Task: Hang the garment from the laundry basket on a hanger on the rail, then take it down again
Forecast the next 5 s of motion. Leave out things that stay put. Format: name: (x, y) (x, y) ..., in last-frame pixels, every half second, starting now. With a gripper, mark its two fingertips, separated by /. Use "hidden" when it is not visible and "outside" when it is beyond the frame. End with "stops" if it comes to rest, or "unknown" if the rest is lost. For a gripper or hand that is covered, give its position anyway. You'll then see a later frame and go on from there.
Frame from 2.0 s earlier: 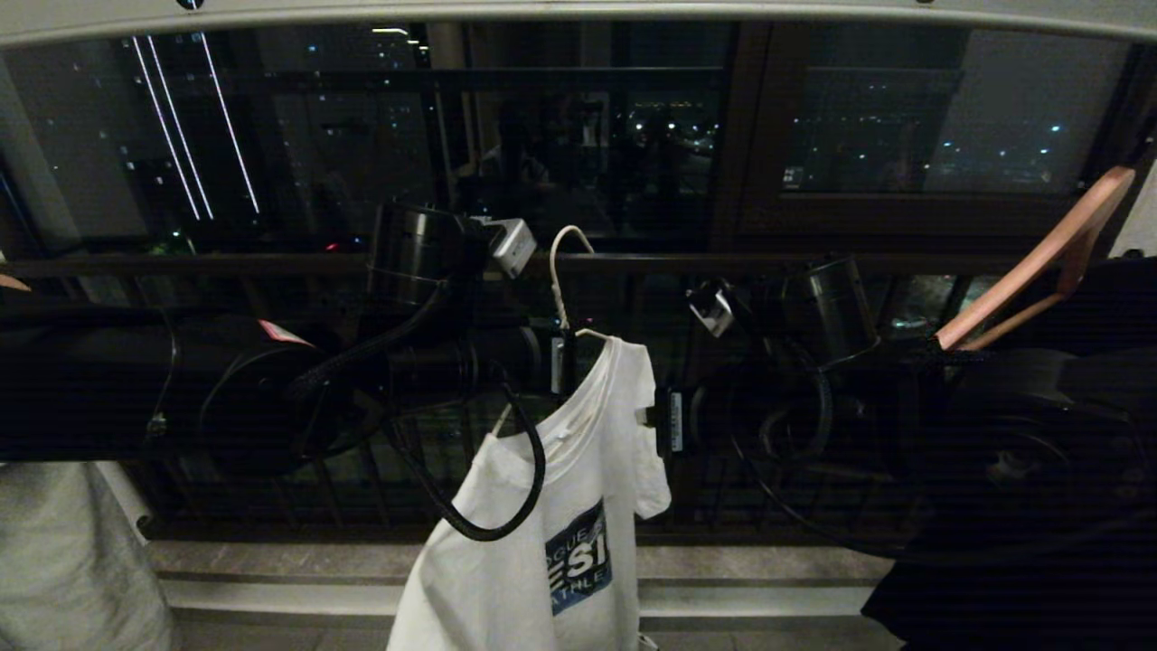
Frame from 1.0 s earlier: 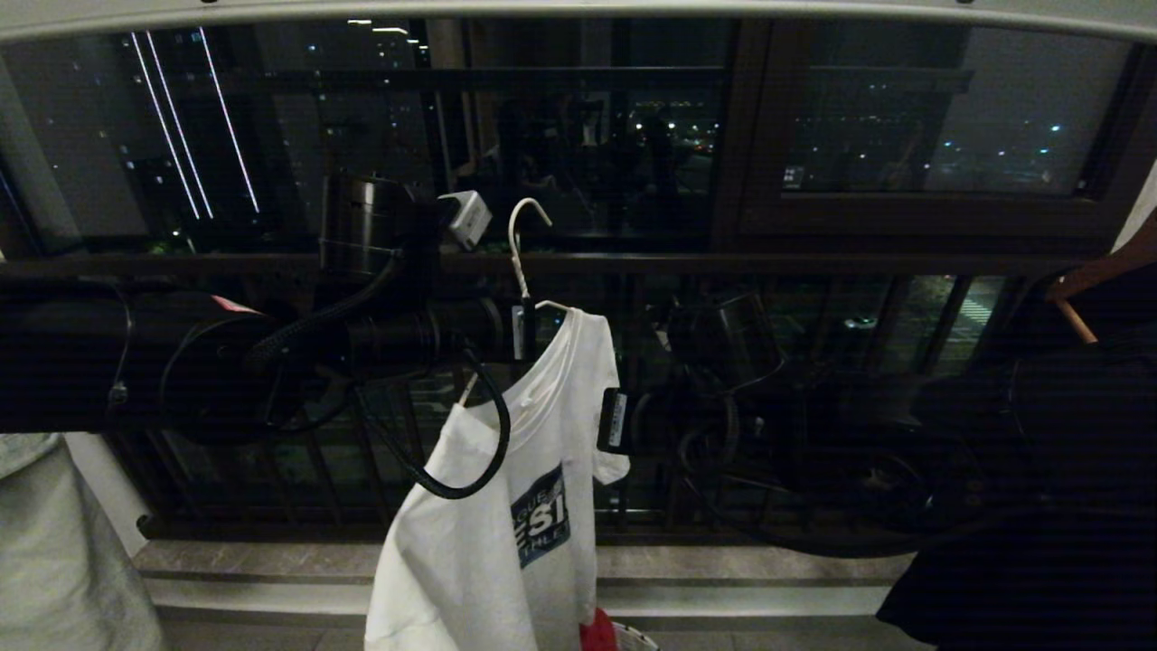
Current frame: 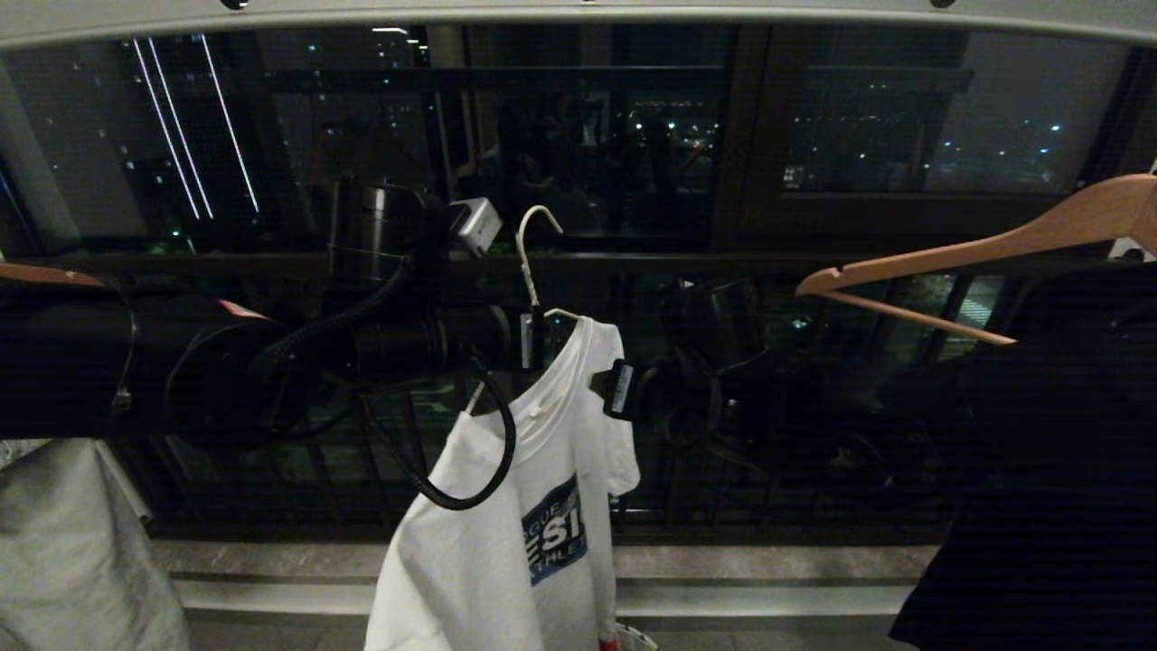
white printed T-shirt: (512, 515) (518, 521) (522, 524) (524, 527) (528, 530) (541, 532) (557, 530) (561, 528) (571, 530) (551, 550) (569, 559)
white wire hanger: (512, 382) (521, 387) (525, 389) (527, 390) (533, 395) (542, 402) (551, 406) (555, 407) (560, 400) stops
robot's left gripper: (542, 322)/(547, 322) (552, 327)/(557, 327) (558, 331)/(563, 332) (556, 328)/(562, 329) (562, 334)/(568, 335) (569, 344)/(575, 344) (569, 353)/(575, 354) (577, 355)/(583, 356) (576, 352)/(582, 353) (579, 354)/(586, 355) (571, 336)/(577, 336)
robot's right gripper: (594, 382)/(651, 394) (592, 370)/(661, 387) (593, 362)/(667, 382) (603, 363)/(677, 383) (622, 368)/(662, 379) (652, 361)/(654, 361) (674, 338)/(675, 339) (690, 333)/(692, 333) (692, 339)/(693, 339) (641, 382)/(642, 382) (613, 406)/(614, 406)

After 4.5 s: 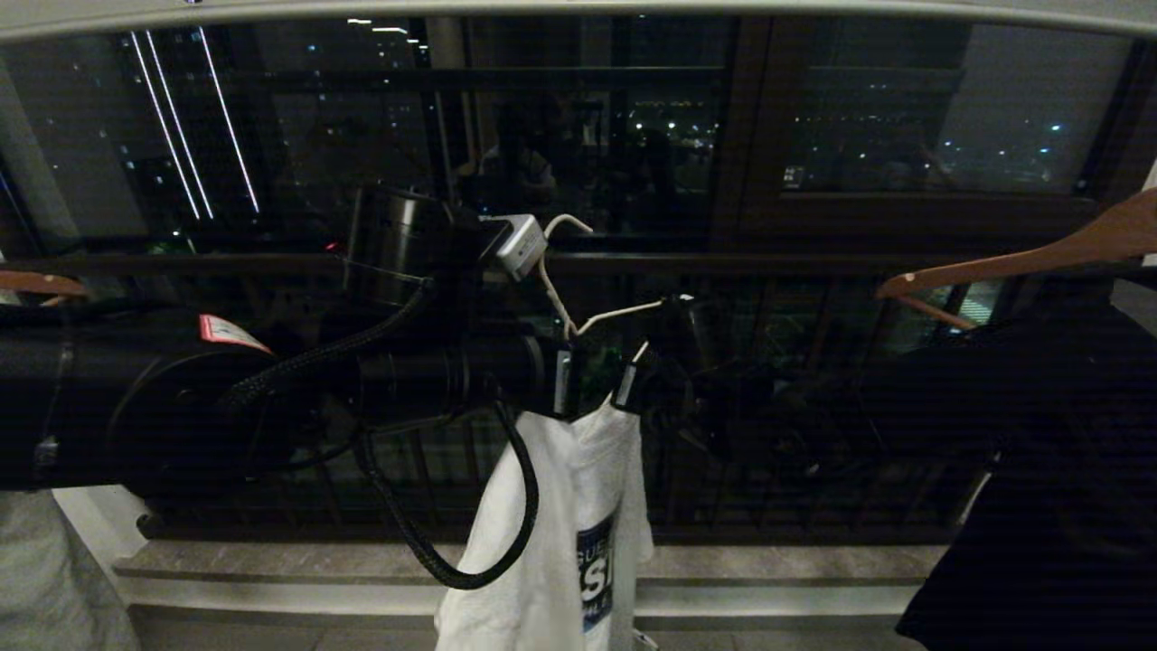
white printed T-shirt: (550, 552) (570, 559) (590, 567) (600, 575) (600, 584) (592, 604) (578, 631) stops
white wire hanger: (564, 405) (559, 397) (554, 389) (545, 378) (539, 373) (536, 370) (535, 369) (533, 371) (524, 393) (500, 413) (444, 467)
robot's left gripper: (580, 353)/(586, 355) (571, 336)/(576, 337) (562, 334)/(567, 334) (551, 323)/(556, 323) (543, 317)/(548, 318) (539, 315)/(545, 315) (539, 314)/(544, 314) (539, 317)/(544, 318) (534, 342)/(539, 343) (522, 351)/(528, 352) (473, 394)/(479, 396)
robot's right gripper: (638, 384)/(639, 384) (611, 408)/(612, 408) (598, 429)/(599, 429) (603, 454)/(604, 454) (606, 483)/(608, 483) (600, 500)/(621, 496) (594, 508)/(649, 495) (612, 497)/(637, 492) (654, 487)/(656, 486) (741, 454)/(743, 454) (881, 465)/(883, 464)

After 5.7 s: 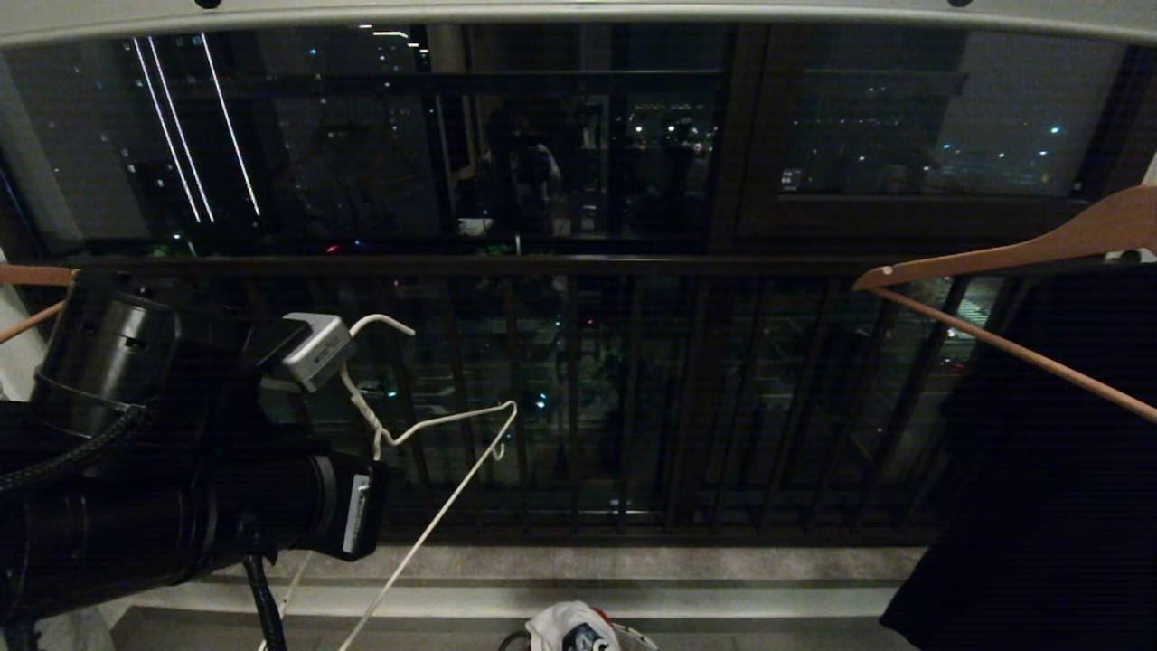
white wire hanger: (365, 535) (355, 521) (345, 507) (337, 491) (354, 444) (389, 374) (440, 300) (485, 266) (514, 253) (518, 247) (521, 260)
robot's left gripper: (396, 466)/(403, 467) (375, 450)/(382, 451) (372, 445)/(378, 445) (357, 423)/(364, 424) (376, 386)/(383, 387) (449, 305)/(456, 306) (507, 217)/(516, 217) (541, 187)/(550, 188) (563, 185)/(571, 186) (558, 187)/(566, 188) (567, 198)/(575, 199)

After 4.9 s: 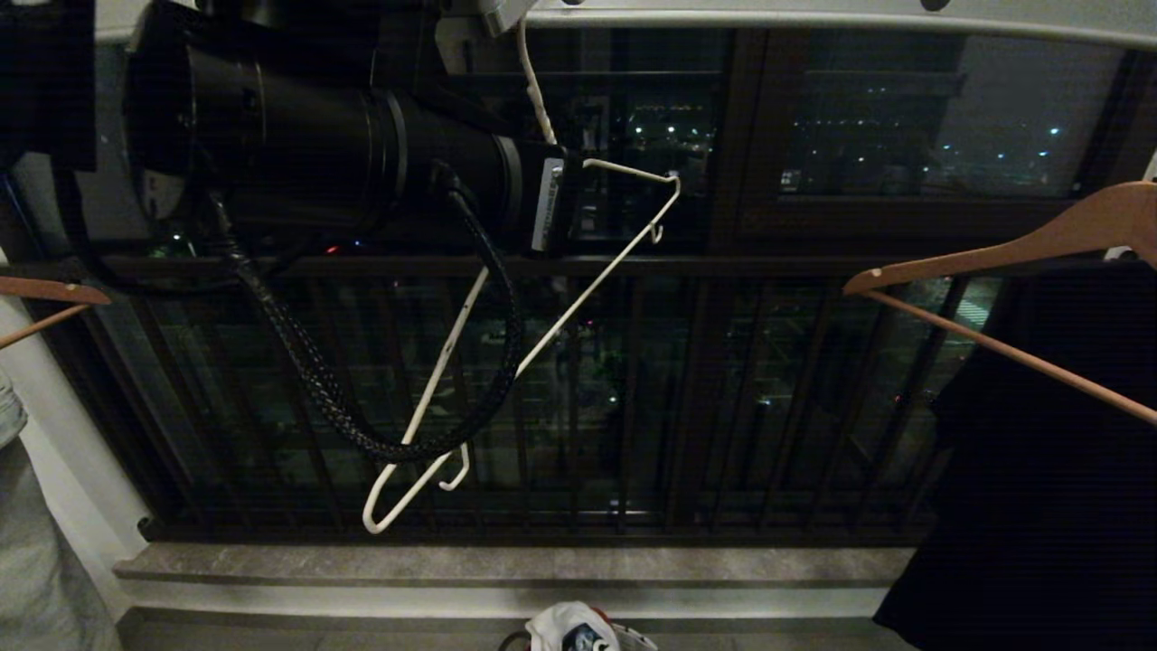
robot's left gripper: (566, 201)/(574, 202) (538, 192)/(597, 203) (477, 141)/(595, 151) (352, 152)/(423, 151) (35, 284)/(39, 283) outside outside outside stops

